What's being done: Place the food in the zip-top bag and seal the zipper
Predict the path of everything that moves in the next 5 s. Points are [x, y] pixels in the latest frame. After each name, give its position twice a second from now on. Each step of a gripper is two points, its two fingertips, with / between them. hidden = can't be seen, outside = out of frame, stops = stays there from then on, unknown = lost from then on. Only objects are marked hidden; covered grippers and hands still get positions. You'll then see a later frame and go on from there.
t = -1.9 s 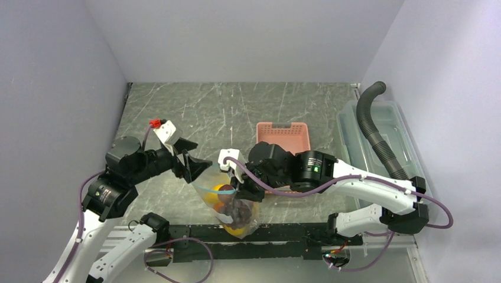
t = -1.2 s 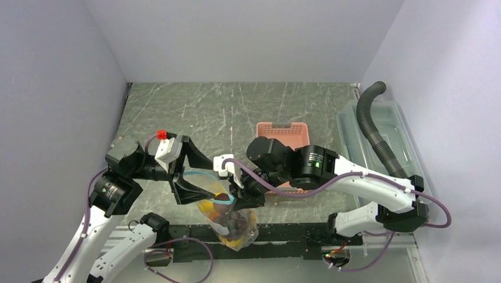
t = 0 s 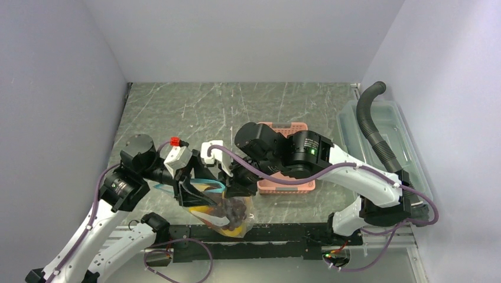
robot's left gripper: [223, 186]/[217, 203] [220, 193]/[220, 193] [220, 193]/[220, 193] [219, 194]/[219, 194] [219, 194]/[219, 194] [219, 194]/[219, 194] [219, 194]/[219, 194] [219, 194]/[219, 194] [220, 190]/[218, 197] [222, 181]/[218, 198] [222, 183]/[220, 191]
robot's right gripper: [226, 196]/[226, 194] [227, 194]/[227, 192] [232, 200]/[235, 180] [232, 196]/[236, 174] [225, 201]/[228, 182] [225, 196]/[226, 187] [225, 199]/[225, 191] [225, 197]/[225, 195] [226, 199]/[226, 198] [225, 200]/[225, 200] [221, 199]/[221, 198]

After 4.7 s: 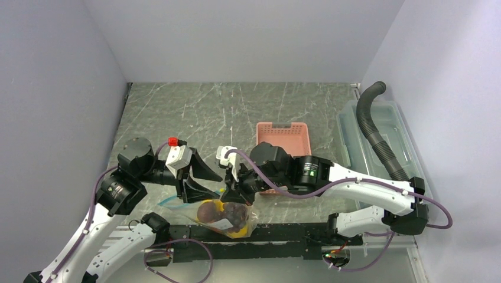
clear zip-top bag of fruit: [219, 215] [218, 214] [218, 213] [220, 210] [232, 201] [241, 195] [251, 187] [263, 177] [269, 169] [271, 162] [273, 156]
robot's left gripper: [222, 179]/[220, 195] [222, 184]/[220, 190] [223, 184]/[223, 188] [223, 185]/[223, 185] [224, 184]/[224, 184] [224, 183]/[224, 183] [224, 183]/[224, 183] [225, 180]/[225, 180] [225, 180]/[225, 180] [225, 179]/[225, 179] [223, 171]/[223, 187]
robot's right gripper: [222, 199]/[222, 199] [222, 197]/[222, 197] [220, 195]/[221, 195] [222, 193]/[222, 192] [231, 183]/[231, 183] [243, 175]/[243, 175] [255, 161]/[255, 161] [272, 146]/[272, 146] [291, 138]/[291, 138] [294, 138]/[295, 138] [289, 136]/[289, 136]

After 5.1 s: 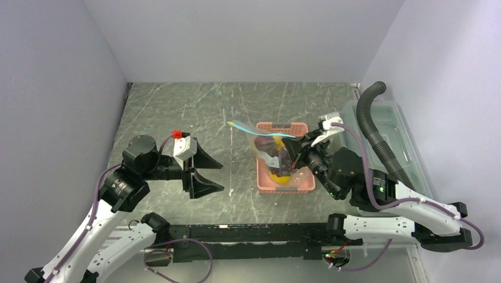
clear zip-top bag of fruit: [274, 154] [258, 163] [242, 174] [241, 184] [241, 189] [238, 192] [238, 189] [239, 188] [236, 184] [214, 168] [202, 154]
robot's left gripper: [222, 166]/[224, 187] [216, 152]/[222, 178] [212, 142]/[221, 169] [215, 142]/[223, 170] [220, 154]/[223, 182] [220, 159]/[222, 186] [221, 165]/[222, 183] [224, 173]/[224, 173] [224, 169]/[224, 169] [217, 155]/[217, 155] [203, 139]/[203, 139]
robot's right gripper: [284, 137]/[284, 136] [267, 141]/[267, 141] [249, 152]/[249, 152] [243, 165]/[243, 165] [243, 170]/[243, 169] [240, 168]/[240, 168] [239, 170]/[239, 169] [239, 170]/[239, 169] [242, 167]/[243, 165] [249, 156]/[263, 142] [257, 158]/[273, 145]

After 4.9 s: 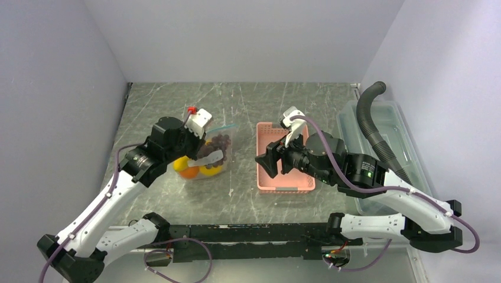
clear zip-top bag of fruit: [203, 155] [194, 150] [193, 138] [199, 130] [205, 134] [211, 148] [215, 157] stops
robot's left gripper: [205, 141]/[205, 141] [192, 125]/[192, 125] [189, 108]/[189, 108] [208, 121]/[208, 121] [215, 142]/[215, 142] [218, 157]/[224, 159] [216, 158]/[224, 162] [197, 136]/[213, 140] [196, 137]/[204, 137] [193, 147]/[199, 146] [188, 137]/[198, 136]
robot's right gripper: [257, 157]/[272, 144] [259, 162]/[274, 149] [266, 161]/[281, 148] [270, 164]/[284, 151] [270, 165]/[285, 152] [266, 165]/[281, 153] [265, 165]/[281, 153] [264, 165]/[280, 153] stops

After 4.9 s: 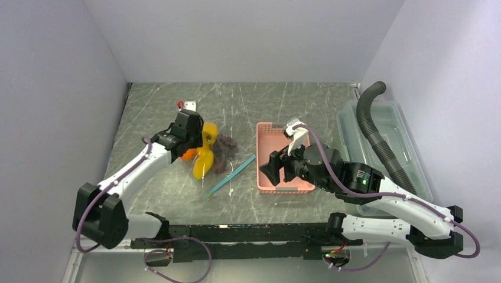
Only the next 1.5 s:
robot's left gripper: [189, 140]/[199, 140] [182, 133]/[204, 135] [187, 130]/[209, 138] [186, 136]/[208, 142]
robot's right gripper: [261, 166]/[277, 155] [260, 162]/[279, 151] [270, 143]/[290, 137] [273, 135]/[293, 132]

